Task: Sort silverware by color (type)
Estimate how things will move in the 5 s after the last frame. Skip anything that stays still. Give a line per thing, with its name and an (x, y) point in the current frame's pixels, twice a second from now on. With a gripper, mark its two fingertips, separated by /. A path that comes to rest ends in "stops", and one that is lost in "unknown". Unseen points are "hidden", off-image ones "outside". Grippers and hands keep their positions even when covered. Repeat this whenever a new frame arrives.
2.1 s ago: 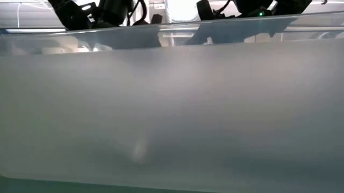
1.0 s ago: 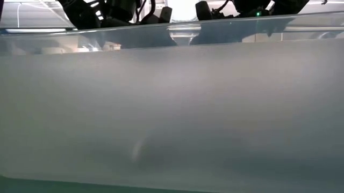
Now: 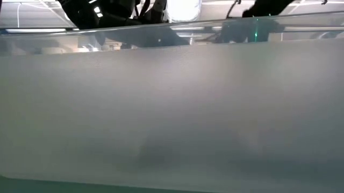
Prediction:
robot's left gripper: (186, 48)/(187, 45) (184, 54)/(185, 51) (183, 58)/(184, 56) (182, 60)/(183, 58) (175, 70)/(176, 67) (171, 73)/(172, 70) (171, 72)/(172, 69) (166, 80)/(166, 78) (180, 59)/(181, 57) (179, 59)/(181, 57) (182, 52)/(186, 48)
robot's right gripper: (246, 79)/(246, 79) (254, 94)/(255, 93) (247, 94)/(248, 94) (243, 97)/(246, 97) (263, 98)/(268, 99) (284, 122)/(288, 121) (288, 139)/(289, 137) (240, 113)/(241, 113) (187, 66)/(188, 66) (178, 51)/(179, 51) (176, 46)/(176, 46)

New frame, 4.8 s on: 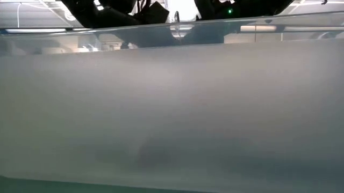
robot's left gripper: (180, 55)/(184, 51) (182, 53)/(184, 50) (180, 57)/(181, 56) (118, 72)/(118, 71) outside outside (19, 33)/(4, 24) (41, 38)/(30, 34) (50, 39)/(40, 36) (53, 38)/(45, 36) (67, 35)/(62, 34)
robot's right gripper: (176, 47)/(177, 48) (174, 40)/(174, 41) (174, 39)/(178, 44) (205, 45)/(209, 52) (201, 82)/(206, 84) (194, 95)/(199, 95) (186, 104)/(191, 105) (180, 109)/(184, 110) (177, 119)/(180, 119) (184, 121)/(184, 121) (182, 97)/(182, 97)

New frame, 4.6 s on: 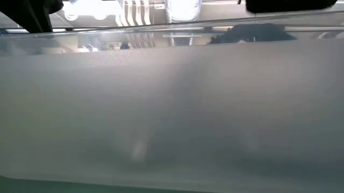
green plastic utensil: hidden hidden (189, 26) (169, 63) (139, 161) stops
robot's left gripper: (53, 38)/(45, 36) (69, 36)/(66, 35) (64, 46)/(64, 47) (67, 44)/(67, 45) (68, 44)/(69, 44) (78, 36)/(81, 36) (79, 36)/(81, 35) (79, 36)/(82, 35) (86, 43)/(89, 44) (97, 68)/(98, 69) (110, 71)/(111, 70)
robot's right gripper: (185, 120)/(185, 120) (181, 90)/(181, 91) (195, 38)/(195, 38) (204, 60)/(203, 64) (240, 54)/(228, 70) (252, 54)/(249, 58) (261, 60)/(259, 64) (250, 71)/(250, 74) (249, 75)/(249, 78) stops

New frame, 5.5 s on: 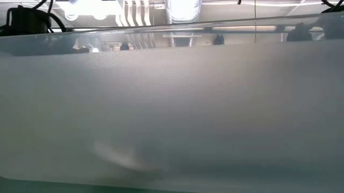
robot's left gripper: (104, 65)/(106, 65) (92, 64)/(95, 64) (84, 61)/(87, 61) (81, 54)/(84, 53) (82, 56)/(85, 55) (83, 57)/(86, 57) stops

